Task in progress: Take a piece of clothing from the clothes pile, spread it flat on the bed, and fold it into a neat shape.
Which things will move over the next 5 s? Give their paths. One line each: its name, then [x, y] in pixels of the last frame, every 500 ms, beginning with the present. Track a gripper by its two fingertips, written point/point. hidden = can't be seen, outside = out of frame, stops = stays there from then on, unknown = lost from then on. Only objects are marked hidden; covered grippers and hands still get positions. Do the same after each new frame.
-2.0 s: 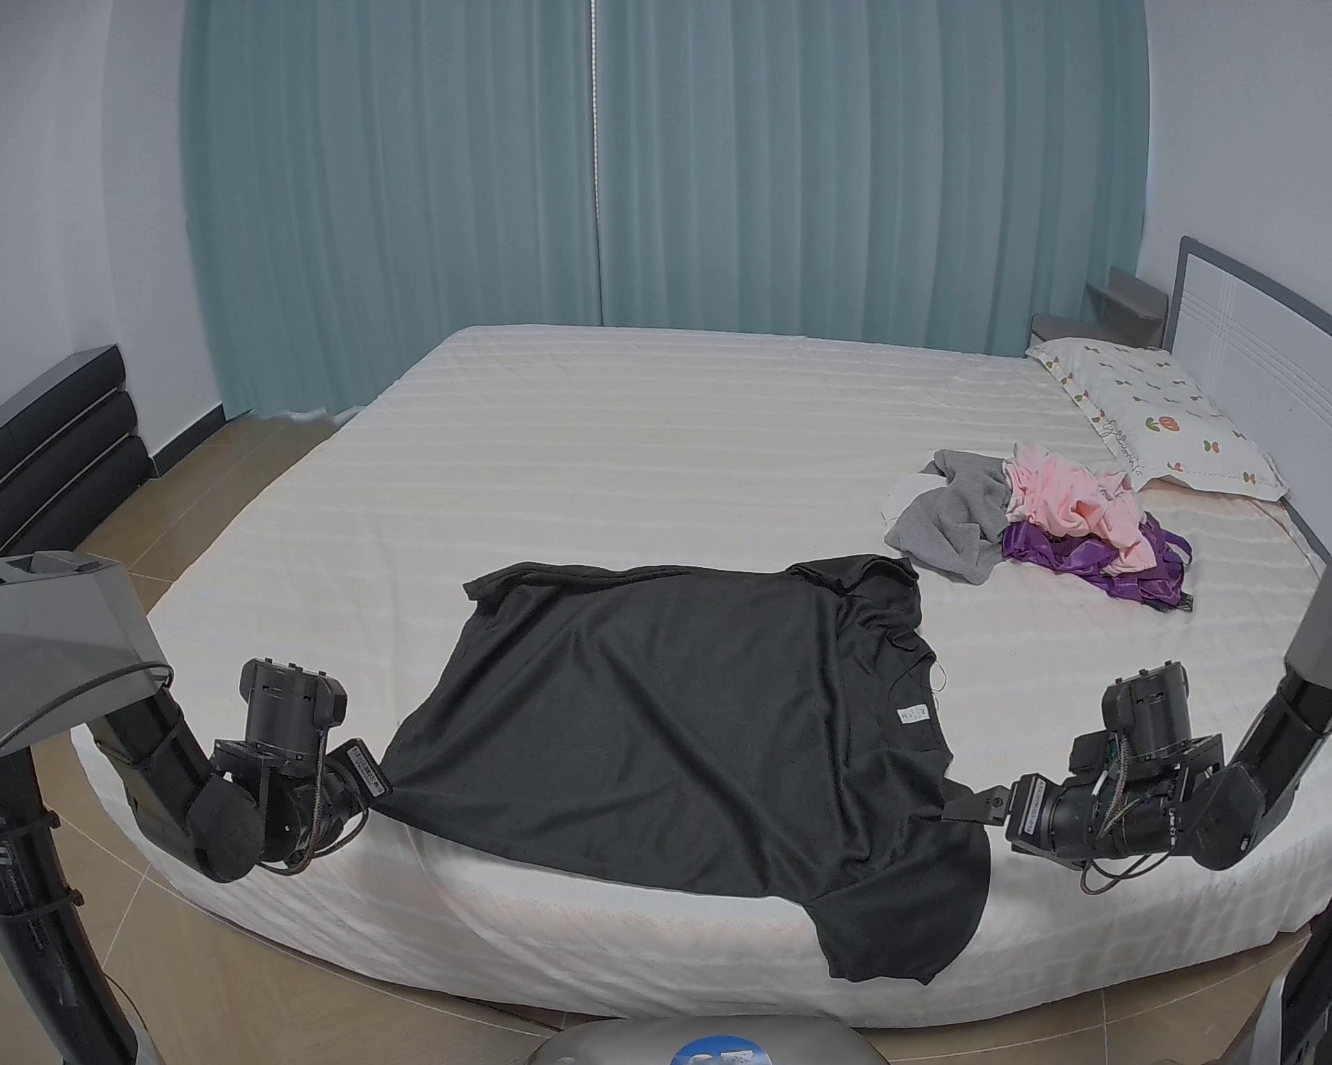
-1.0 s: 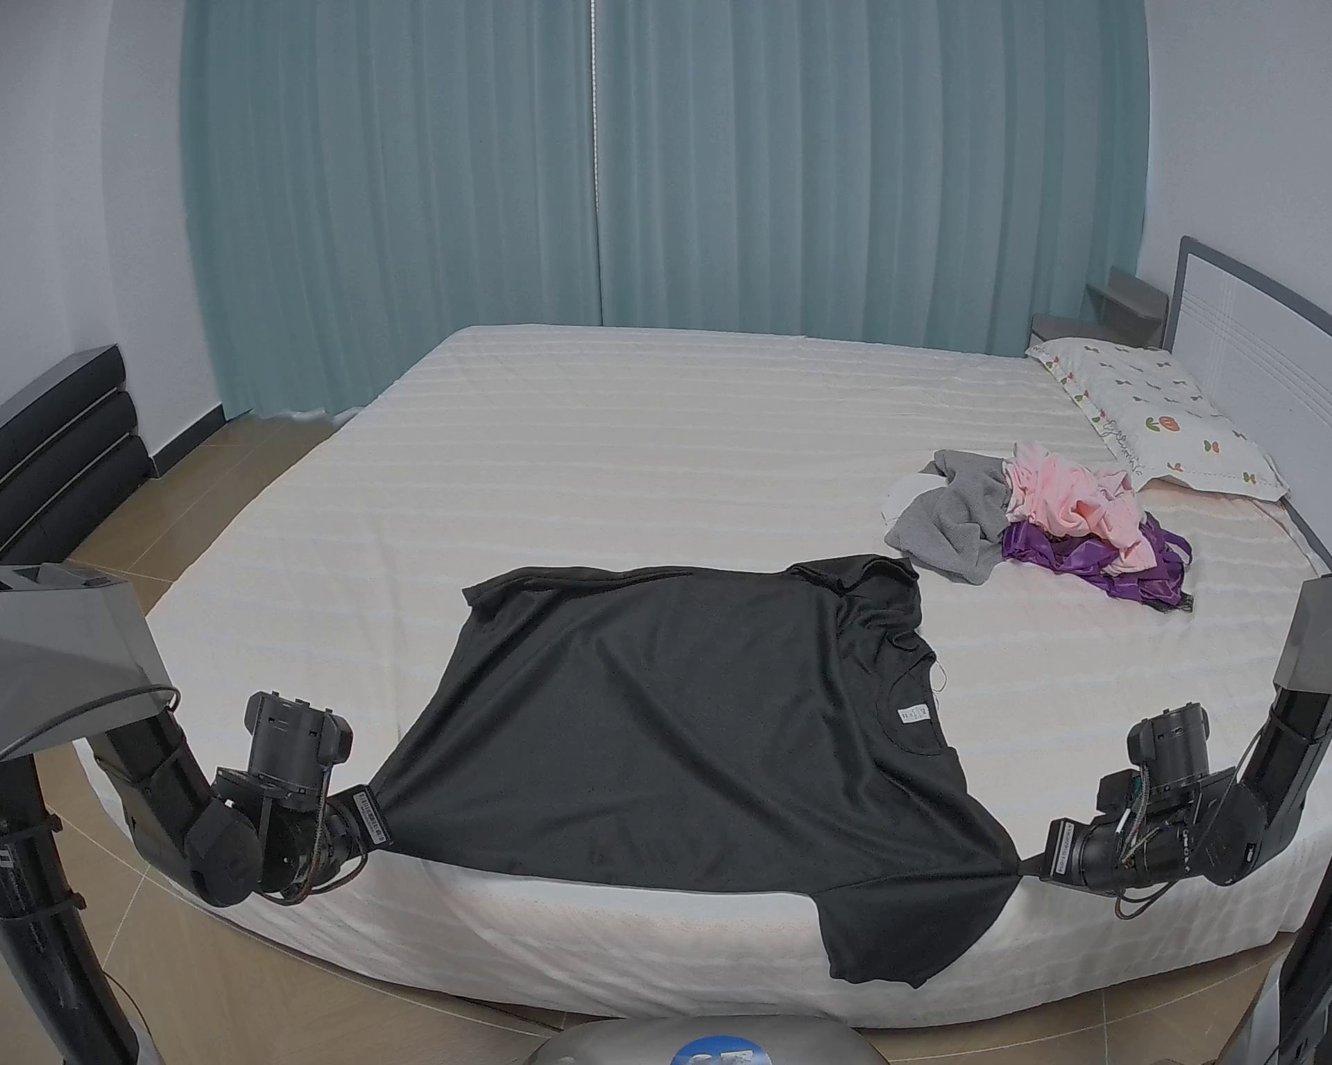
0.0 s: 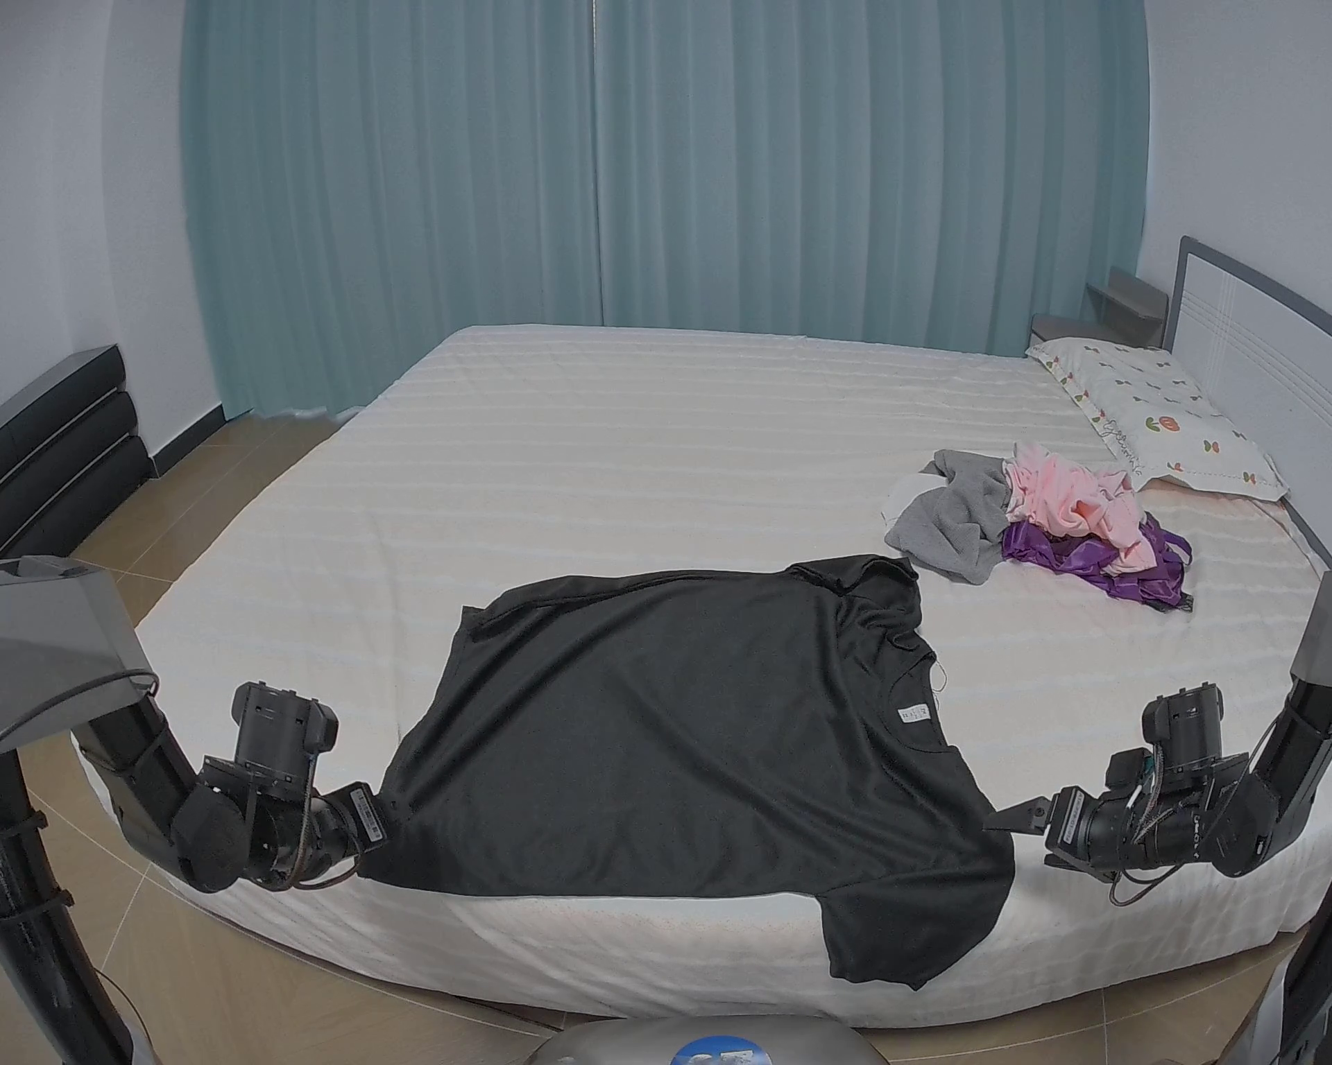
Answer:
black T-shirt: [712, 751] [714, 751] [746, 752] [768, 772] [771, 798] [773, 820] [774, 832] [774, 832] [772, 830] [762, 821] [755, 816]
robot's left gripper: [321, 844]/[405, 810] [327, 804]/[399, 748] [329, 798]/[399, 741] [337, 794]/[404, 732] [340, 791]/[406, 728] [342, 792]/[409, 729] [371, 744]/[437, 680] [468, 694]/[535, 637] [526, 682]/[541, 670] [500, 611]/[504, 608] [491, 584]/[495, 580]
robot's right gripper: [989, 825]/[1048, 859] [987, 787]/[1035, 837] [991, 790]/[1036, 845] [992, 792]/[1036, 846] [992, 792]/[1036, 848] [990, 796]/[1035, 851] [988, 798]/[1033, 853] [989, 799]/[1033, 854] [988, 800]/[1033, 855] [966, 723]/[1012, 780] [933, 620]/[981, 678]

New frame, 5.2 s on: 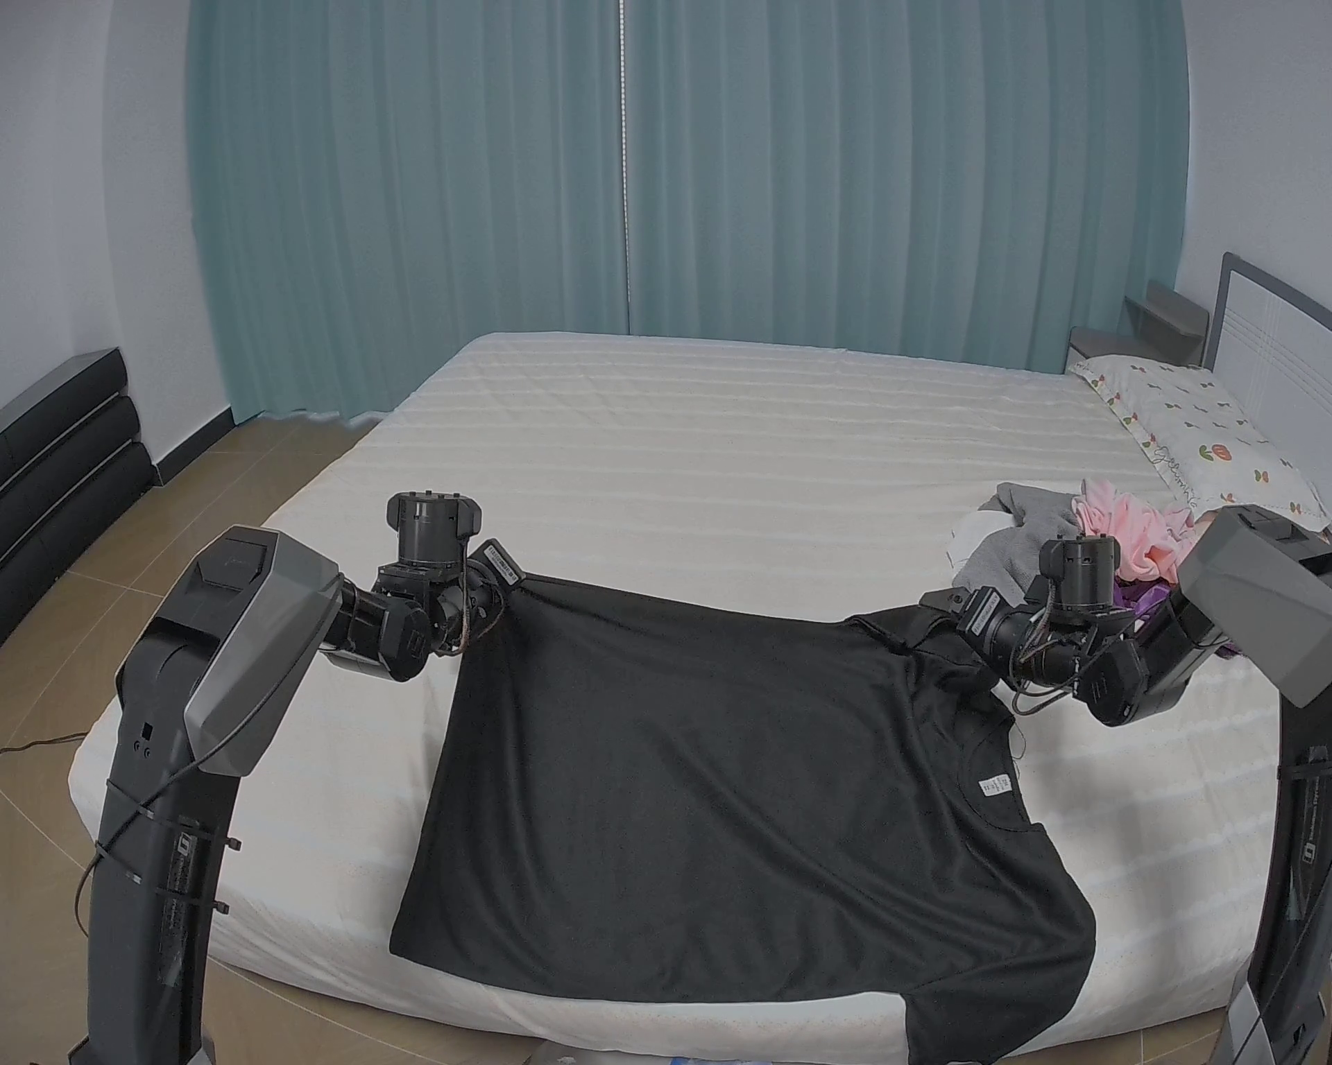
black T-shirt: [753, 815] [745, 807] [747, 800] [749, 794] [748, 781] [748, 779] [749, 788] [749, 788] [749, 788] [749, 788] [750, 768]
robot's left gripper: [490, 578]/[493, 575] [464, 562]/[467, 559] [465, 574]/[468, 571] [465, 570]/[469, 567] [471, 568]/[475, 565] [479, 583]/[483, 580] [453, 607]/[511, 563] [417, 625]/[477, 572] [383, 737]/[447, 674] [384, 824]/[449, 760] [384, 849]/[449, 787]
robot's right gripper: [927, 604]/[978, 656] [936, 604]/[988, 648] [948, 641]/[961, 649] [979, 588]/[982, 590] [993, 540]/[996, 543] [986, 572]/[989, 574] [958, 575]/[1007, 615] [984, 597]/[1032, 643] [987, 703]/[1036, 751] [999, 808]/[1046, 853] [1002, 836]/[1049, 879]

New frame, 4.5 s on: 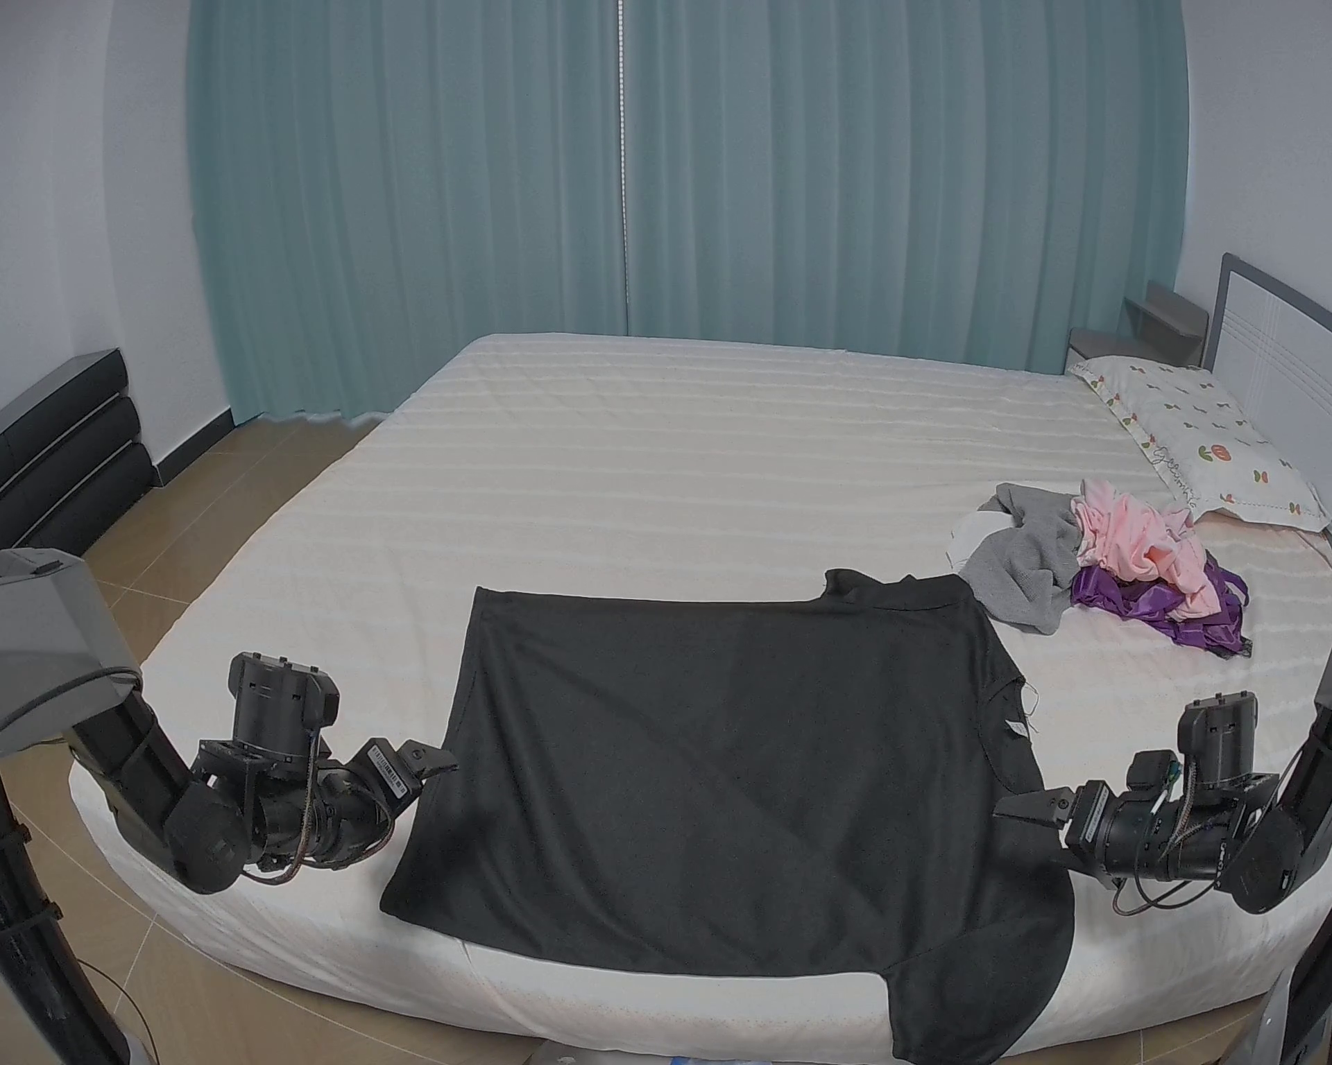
black T-shirt: [749, 788] [750, 768] [751, 750] stops
robot's left gripper: [384, 824]/[449, 760] [384, 849]/[449, 787] [387, 856]/[452, 793] [387, 858]/[452, 799] [407, 846]/[423, 832] [396, 857]/[400, 854] [391, 860]/[395, 857] [387, 865]/[391, 862] [358, 885]/[428, 836] [383, 875]/[446, 818] [391, 868]/[432, 831]
robot's right gripper: [999, 808]/[1046, 853] [1002, 836]/[1049, 879] stops

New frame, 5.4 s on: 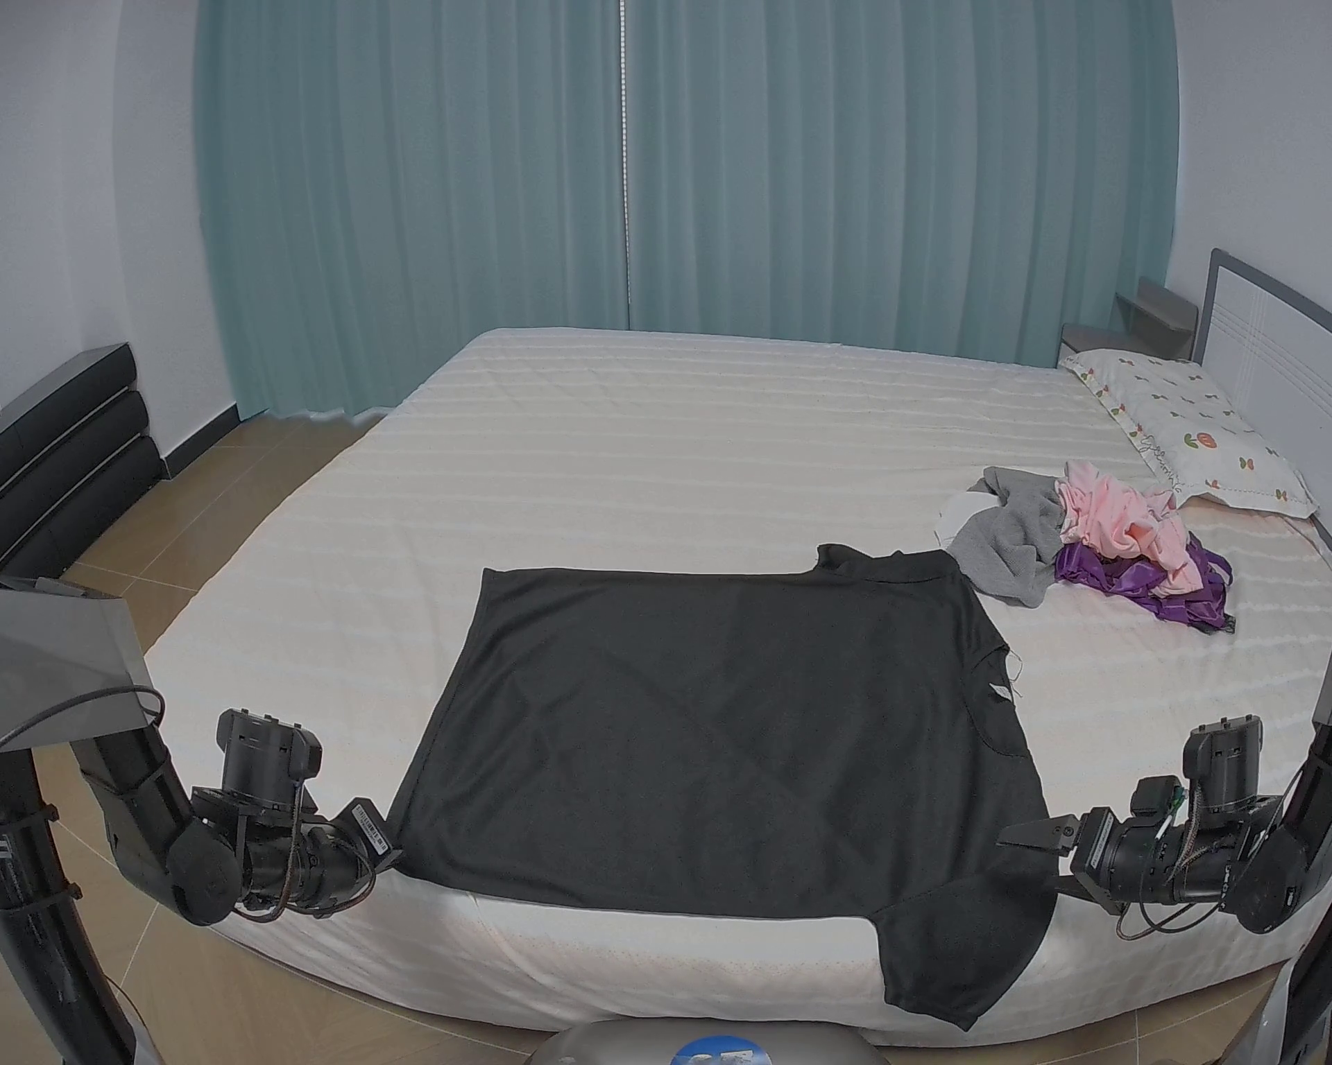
robot's right gripper: [1003, 838]/[1049, 881] [1019, 829]/[1065, 875] [1016, 829]/[1064, 874] [1013, 825]/[1056, 866] [1042, 803]/[1044, 805] [1034, 783]/[1039, 788] [1028, 796]/[1069, 836] [1015, 861]/[1061, 892] [994, 873]/[1041, 901] [1014, 882]/[1026, 889] [1035, 890]/[1038, 892]

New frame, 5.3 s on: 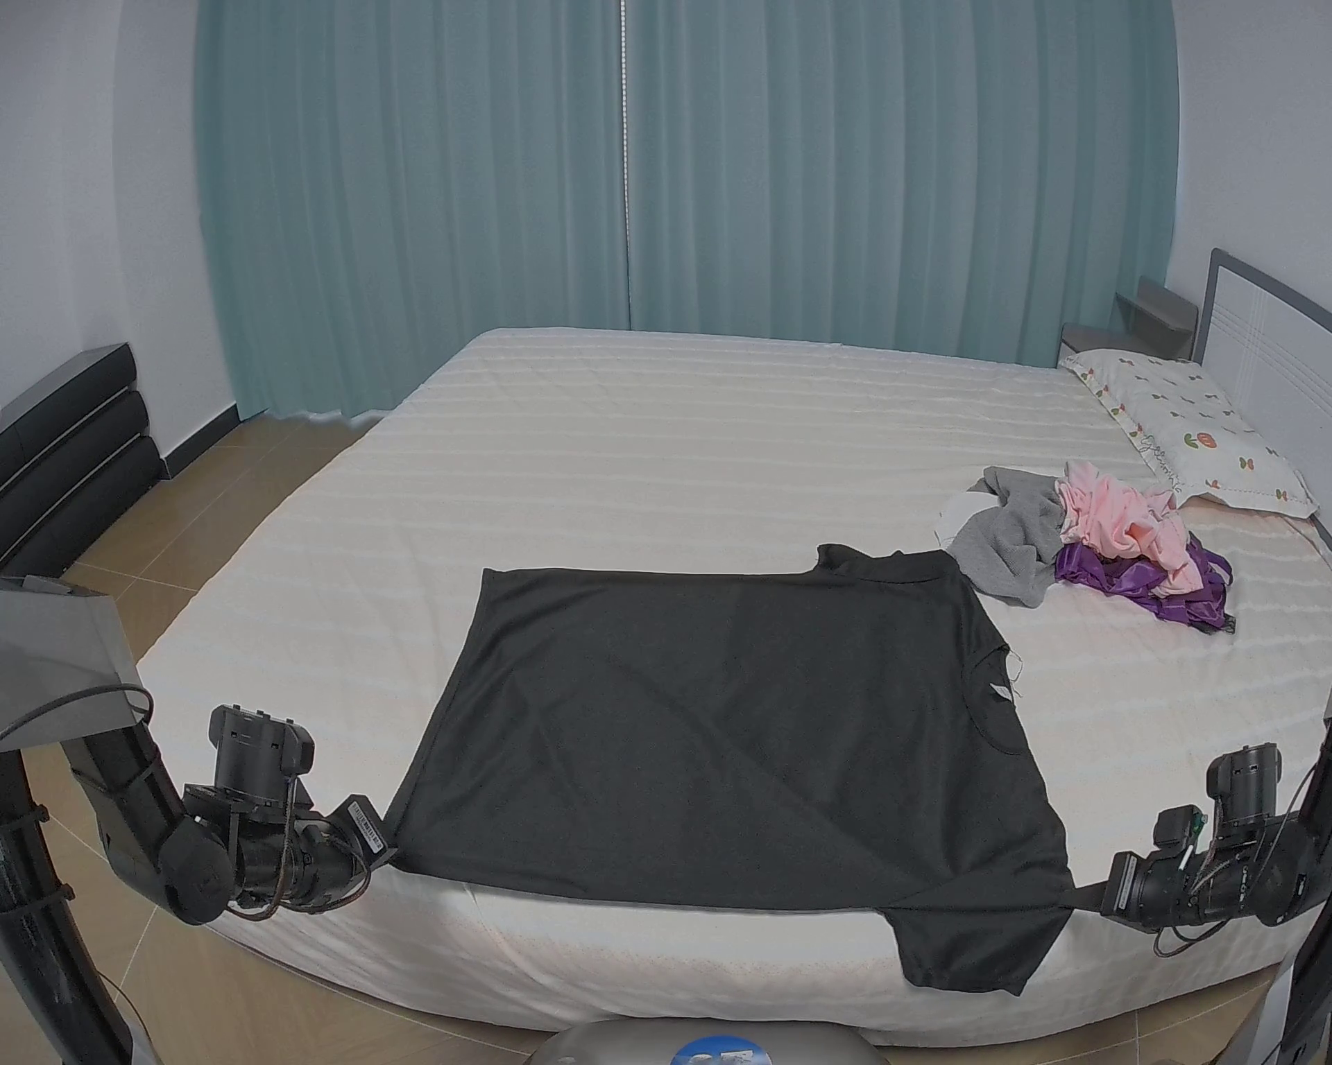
black T-shirt: [745, 747] [749, 759] [753, 786] [752, 800] [752, 813] [748, 821] [744, 815] [741, 789] [739, 763] stops
robot's left gripper: [392, 851]/[396, 848] [377, 873]/[382, 870] [362, 910]/[368, 909] [352, 937]/[358, 937] [344, 944]/[350, 944] [336, 965]/[342, 965] [335, 935]/[341, 934] [346, 844]/[352, 842] [351, 802]/[357, 800] [359, 803]/[364, 801] [376, 789]/[381, 787]
robot's right gripper: [1062, 900]/[1064, 902] [1087, 924]/[1090, 924] [1102, 948]/[1105, 948] [1109, 964]/[1112, 963] [1114, 971]/[1117, 970] [1117, 970]/[1120, 970] [1121, 955]/[1124, 954] [1127, 873]/[1129, 874] [1116, 862]/[1119, 862] [1110, 850]/[1113, 850] [1089, 818]/[1091, 819]

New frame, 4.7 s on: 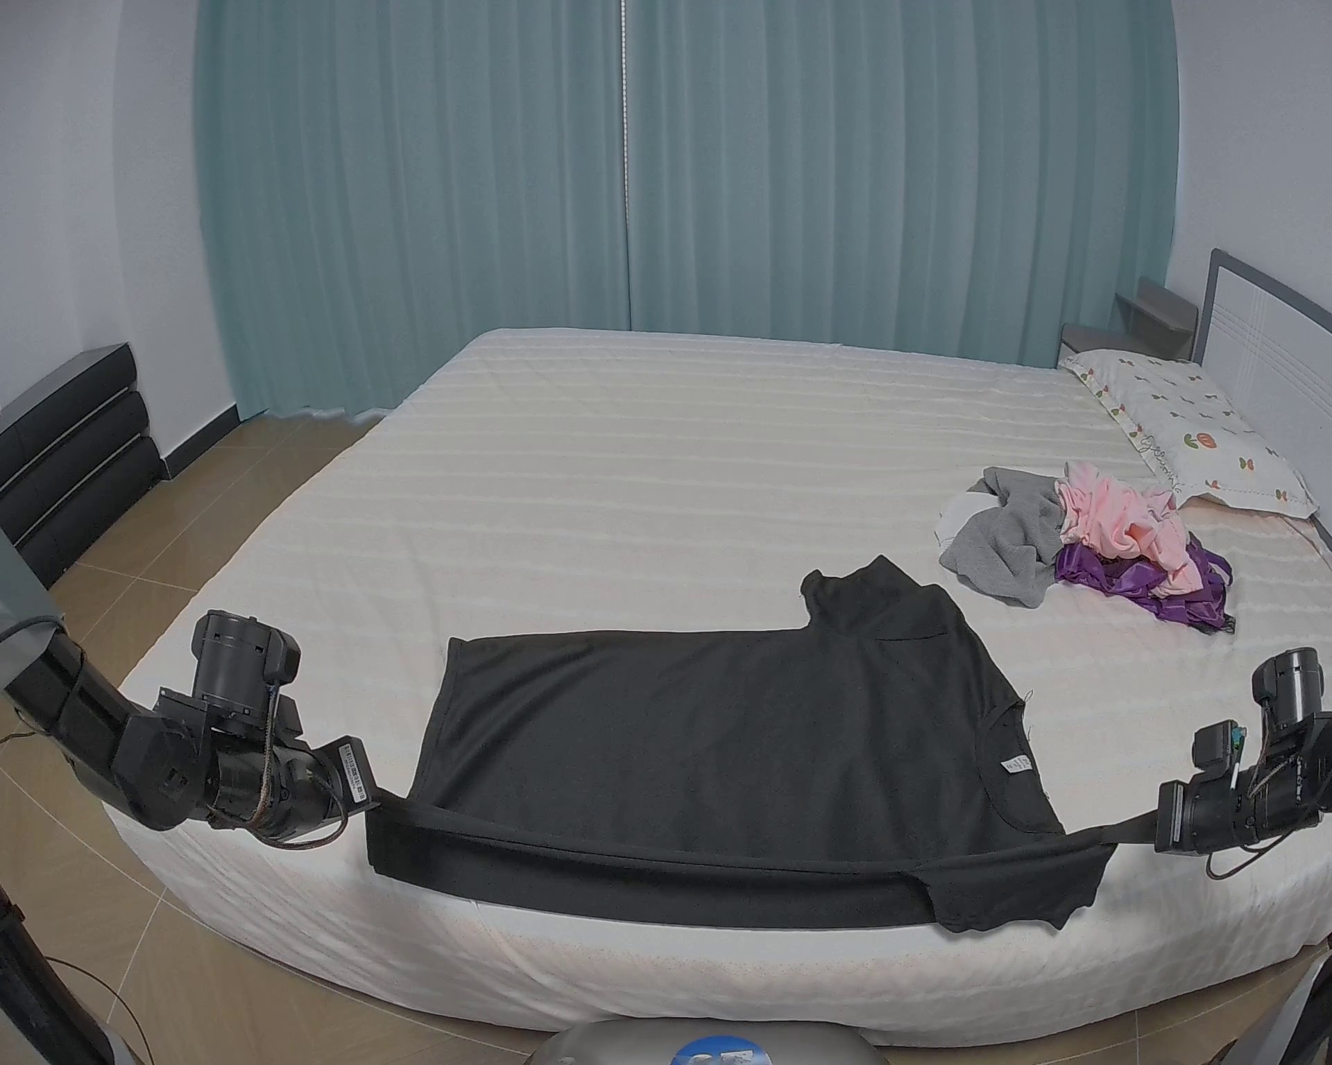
robot's left gripper: [366, 797]/[371, 795] [383, 788]/[388, 786] [406, 788]/[411, 785] [373, 796]/[451, 755] [358, 799]/[435, 751] [362, 831]/[433, 772] [360, 835]/[430, 774] [361, 831]/[430, 766] [390, 803]/[460, 741] [393, 765]/[458, 703] [374, 792]/[438, 730]
robot's right gripper: [1104, 839]/[1107, 839] [1076, 808]/[1079, 809] [1052, 799]/[1055, 800] [1021, 772]/[1071, 797] [1044, 713]/[1085, 729] [1048, 763]/[1078, 798] [1035, 781]/[1073, 814] [1025, 791]/[1064, 823] [1018, 798]/[1058, 829] stops

